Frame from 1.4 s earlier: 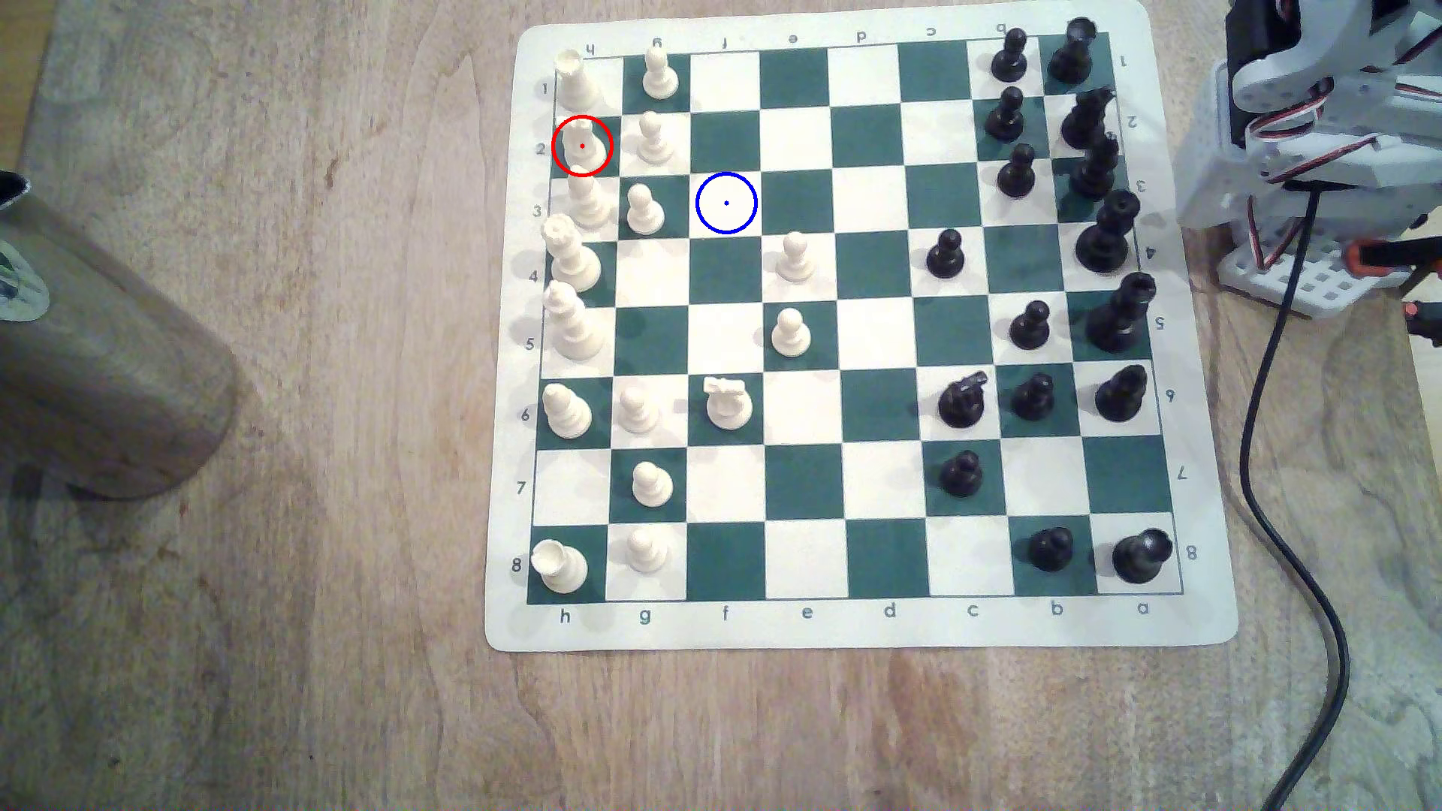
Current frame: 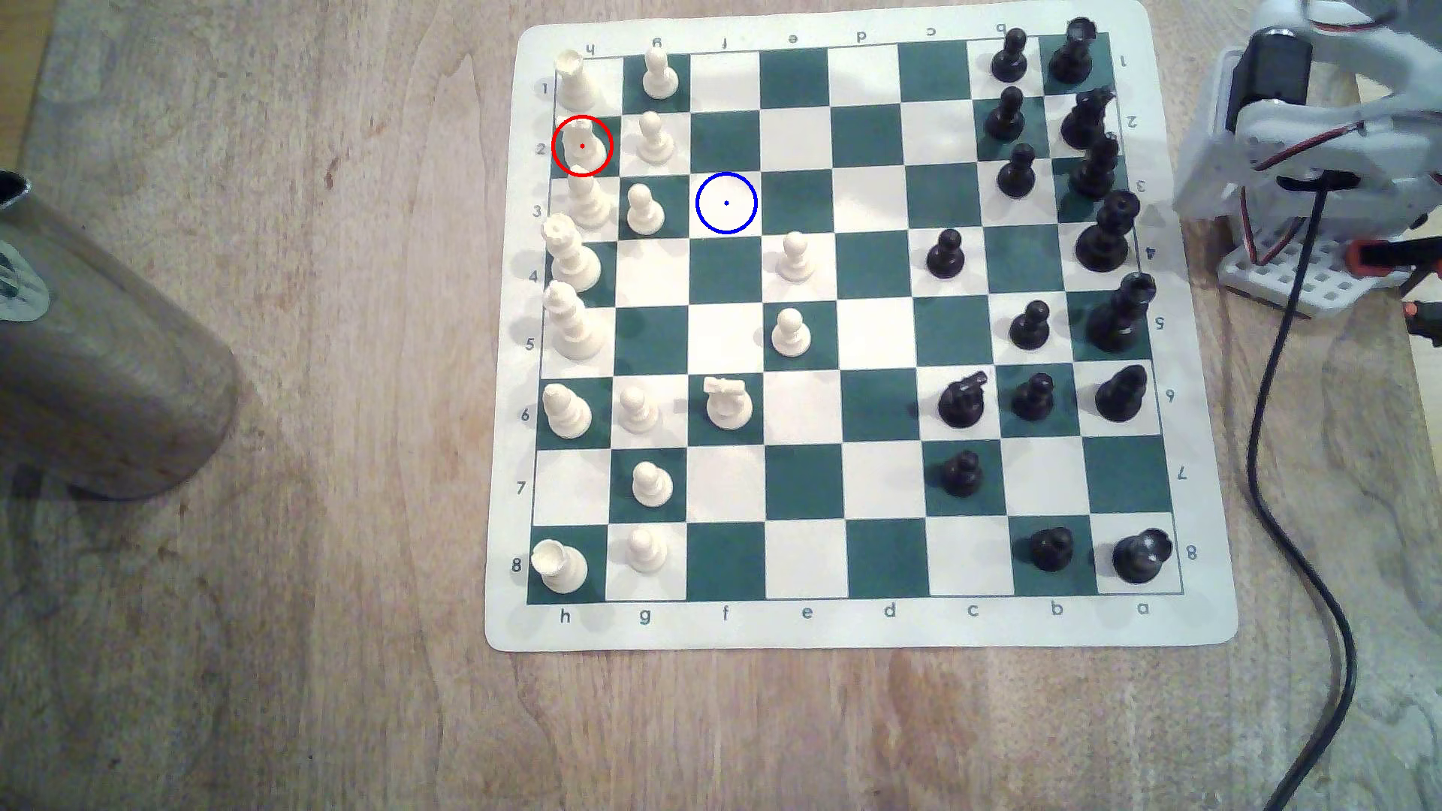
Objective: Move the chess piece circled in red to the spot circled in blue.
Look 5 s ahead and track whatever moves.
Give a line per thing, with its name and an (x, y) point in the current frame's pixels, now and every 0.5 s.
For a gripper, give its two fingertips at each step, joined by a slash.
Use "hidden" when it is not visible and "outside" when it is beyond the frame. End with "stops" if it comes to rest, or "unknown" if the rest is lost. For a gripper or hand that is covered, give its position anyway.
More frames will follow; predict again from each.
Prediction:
white chess knight: (584, 146) (584, 146) (584, 146) (584, 146) (584, 146) (584, 146) (584, 146) (603, 143) (650, 133) (698, 124) (724, 162)
gripper: outside (734, 11)/outside (634, 63)/(636, 47) (577, 83)/(582, 55) (574, 93)/(580, 67) (567, 112)/(572, 89) (565, 128)/(570, 105) (569, 135)/(570, 130) (541, 75)/(542, 70) (665, 114)/(665, 109) (711, 164)/(711, 159)

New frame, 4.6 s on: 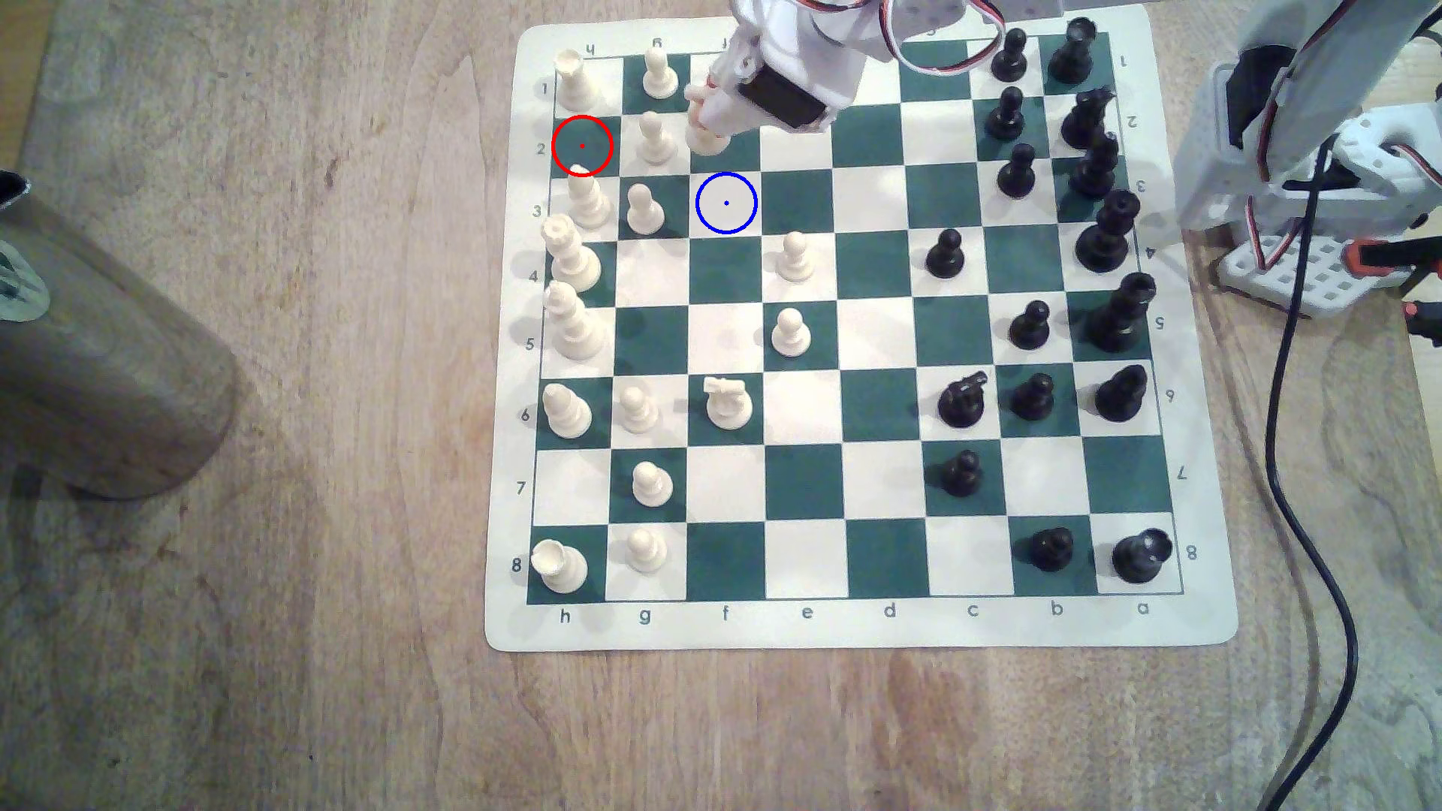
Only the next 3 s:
white chess knight: (707, 122) (728, 172) (723, 185) stops
gripper: (687, 125)/(688, 119) (719, 182)/(719, 176) (704, 189)/(704, 184) (699, 194)/(700, 189) (717, 201)/(720, 166) (754, 149)/(758, 102) (908, 120)/(906, 92)

